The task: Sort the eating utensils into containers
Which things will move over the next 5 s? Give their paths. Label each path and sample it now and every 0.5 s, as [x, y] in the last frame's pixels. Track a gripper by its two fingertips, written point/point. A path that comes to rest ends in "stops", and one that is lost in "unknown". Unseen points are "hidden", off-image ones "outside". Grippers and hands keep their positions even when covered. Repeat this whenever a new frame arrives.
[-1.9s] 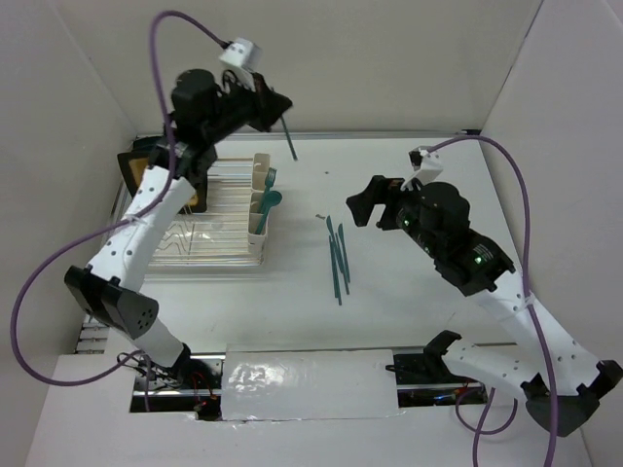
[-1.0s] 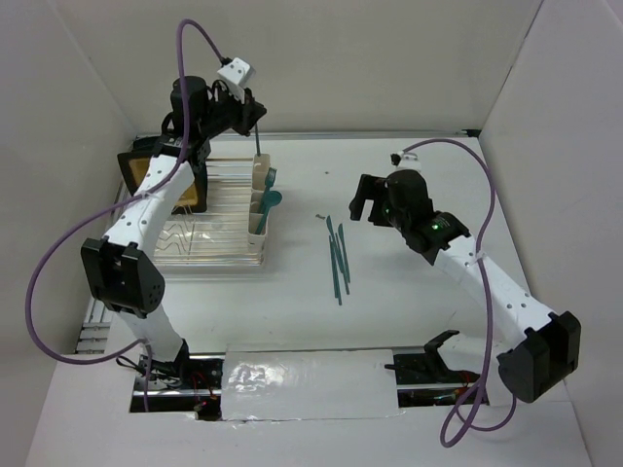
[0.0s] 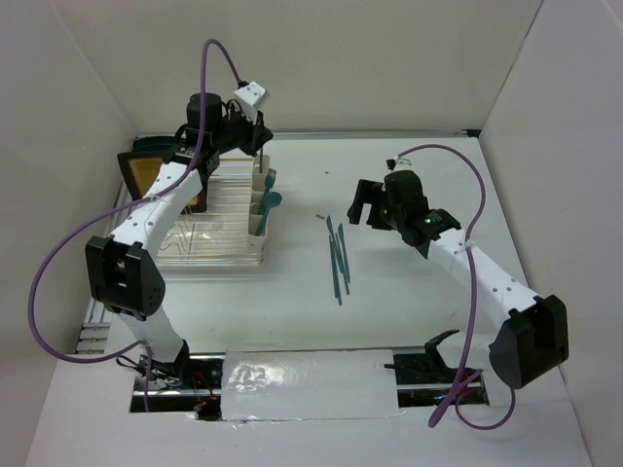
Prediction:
teal plastic knife: [262, 145] [260, 149] [265, 156] [268, 157] [270, 157] [270, 157] [270, 157] [270, 157] hidden hidden hidden
teal plastic knife: [345, 253] [345, 253] [345, 253] [345, 253] [345, 253] [347, 252] [348, 251] [343, 239] [336, 215] [336, 213] [333, 208]
robot's left gripper: [272, 134]/[272, 134] [271, 138]/[271, 138] [273, 145]/[276, 146] [259, 118]/[284, 135] [231, 101]/[257, 116] [233, 136]/[257, 153] [238, 143]/[261, 161] [272, 143]/[295, 159] [307, 167]/[329, 181] [319, 176]/[336, 184] [333, 183]/[337, 184]
robot's right gripper: [350, 212]/[382, 217] [349, 215]/[380, 220] [349, 220]/[380, 225] [347, 232]/[377, 236] [345, 254]/[364, 255] [348, 259]/[358, 259] [346, 250]/[346, 250] [344, 236]/[344, 236] [337, 221]/[337, 221] [337, 218]/[337, 218] [335, 212]/[335, 212]

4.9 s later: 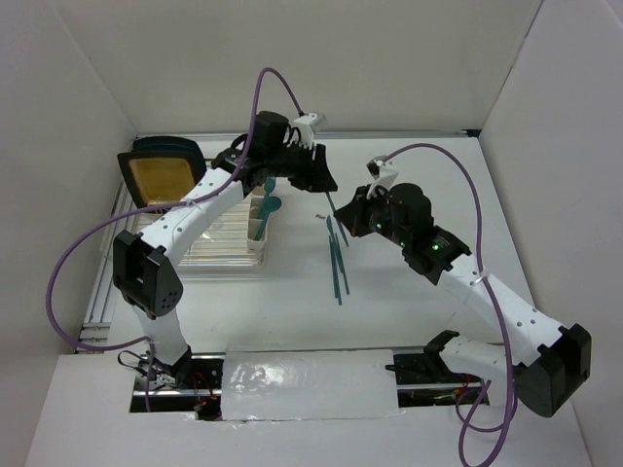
teal plastic knife: [335, 210] [311, 189] [243, 130] [241, 136] [257, 152] [268, 165] [270, 170] [270, 170] [270, 170] [270, 170] hidden
teal chopstick: [342, 264] [342, 264] [342, 264] [342, 264] [342, 264] [342, 264] [342, 264] [342, 264] [342, 263] [343, 260] [338, 238]
robot's left gripper: [328, 184]/[337, 187] [335, 172]/[335, 172] [236, 95]/[236, 95] [252, 120]/[252, 120] [276, 137]/[276, 137] [282, 152]/[286, 155] [263, 124]/[285, 141] [248, 144]/[271, 163] [249, 161]/[271, 178] [246, 162]/[270, 175] [296, 173]/[316, 183]
robot's right gripper: [336, 212]/[336, 212] [333, 207]/[344, 205] [345, 205]/[379, 203] [336, 212]/[370, 211] [344, 210]/[377, 211] [344, 225]/[374, 227] [343, 246]/[368, 247] [343, 265]/[354, 264] [343, 277]/[351, 276] [347, 274]/[347, 274] [345, 247]/[345, 247]

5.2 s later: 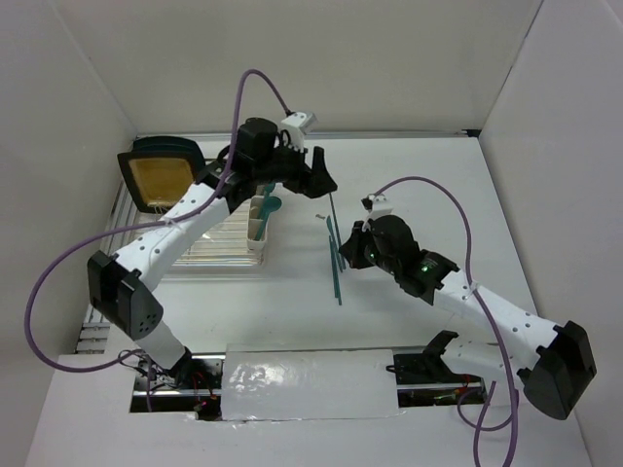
teal chopstick: [337, 231] [336, 221] [334, 213] [288, 154] [248, 110] [258, 138] [262, 152] stops
robot's left gripper: [315, 176]/[336, 185] [326, 188]/[344, 195] [349, 196]/[350, 196] [294, 108]/[294, 108] [254, 90]/[255, 90] [270, 119]/[271, 119] [273, 126]/[280, 132] [251, 93]/[275, 109] [235, 133]/[259, 148] [238, 163]/[261, 177] [238, 165]/[260, 179]
robot's right gripper: [342, 248]/[342, 248] [339, 238]/[339, 238] [334, 235]/[342, 233] [342, 216]/[374, 213] [335, 232]/[368, 230] [339, 230]/[372, 231] [336, 231]/[368, 232] [332, 247]/[363, 247] [338, 259]/[352, 258] [339, 260]/[349, 259] [339, 254]/[339, 254]

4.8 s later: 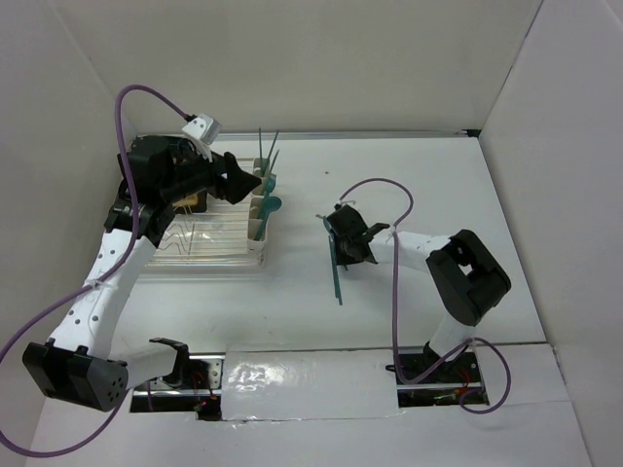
teal plastic knife: [336, 243] [339, 243] [336, 206] [332, 209] [333, 204] [308, 181] [245, 144] [254, 153] [267, 165] stops
robot's left gripper: [238, 164]/[260, 178] [243, 173]/[263, 186] [294, 184]/[311, 194] [319, 183]/[337, 191] [347, 182]/[347, 182] [320, 155]/[320, 155] [227, 94]/[227, 94] [265, 130]/[265, 130] [279, 143]/[279, 143] [269, 135]/[285, 149] [252, 121]/[273, 138]
robot's right gripper: [339, 260]/[346, 258] [339, 254]/[339, 254] [339, 226]/[339, 226] [335, 227]/[335, 227] [338, 227]/[338, 227] [341, 212]/[371, 210] [350, 220]/[383, 222] [347, 223]/[380, 225] [346, 224]/[380, 226] [336, 234]/[369, 233] [337, 257]/[357, 257]

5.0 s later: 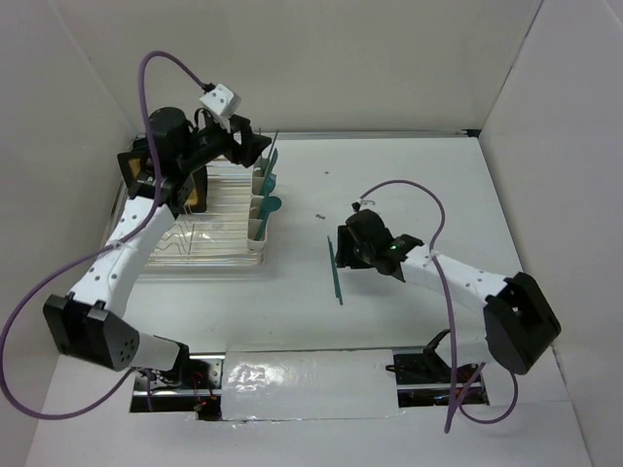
teal chopstick: [333, 267] [333, 266] [330, 264] [291, 269] [274, 264] [271, 263] [271, 263] [271, 263] [275, 266] [286, 275] [321, 282]
teal chopstick: [336, 273] [335, 273] [332, 270] [247, 286] [225, 329] [221, 336] stops
robot's left gripper: [251, 121]/[271, 138] [243, 151]/[264, 169] [244, 160]/[264, 179] [257, 165]/[275, 184] [267, 171]/[286, 188] [259, 173]/[280, 188] [231, 182]/[254, 195] [211, 183]/[237, 196] [205, 186]/[232, 198] [199, 186]/[227, 197] [236, 214]/[251, 235]
robot's right gripper: [336, 259]/[355, 259] [331, 279]/[342, 277] [333, 278]/[333, 278] [333, 268]/[333, 268] [334, 267]/[334, 267] [321, 269]/[334, 270] [281, 244]/[300, 253] [279, 248]/[294, 257] [288, 254]/[295, 258] [305, 255]/[306, 255] [342, 265]/[342, 265]

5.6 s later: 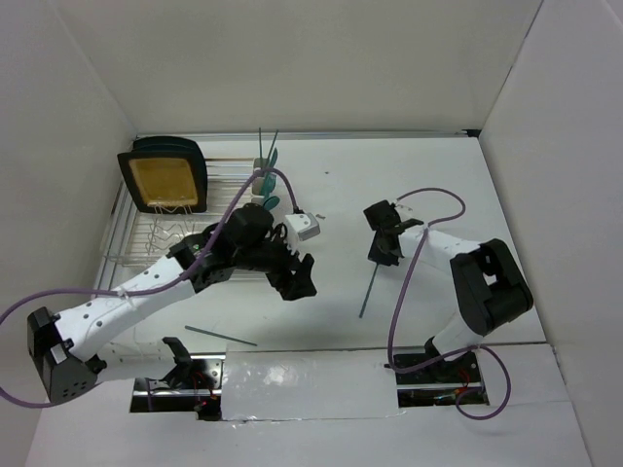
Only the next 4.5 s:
teal chopstick: [370, 286] [379, 285] [379, 285] [379, 285] [379, 285] [378, 282] [359, 266] [341, 252] [339, 237] [287, 151]
robot's left gripper: [302, 268]/[316, 290] [295, 259]/[313, 279] [293, 257]/[311, 279] [290, 257]/[309, 279] [289, 260]/[307, 282] [287, 260]/[307, 281] [293, 246]/[319, 254] [324, 238]/[349, 241] [352, 238]/[353, 238] [311, 154]/[312, 154]
robot's right gripper: [380, 261]/[380, 261] [372, 247]/[377, 247] [371, 261]/[387, 263] [374, 285]/[388, 288] [377, 301]/[389, 303] [379, 303]/[379, 303] [359, 287]/[359, 287] [343, 275]/[343, 275] [334, 260]/[339, 261] [341, 236]/[371, 241]

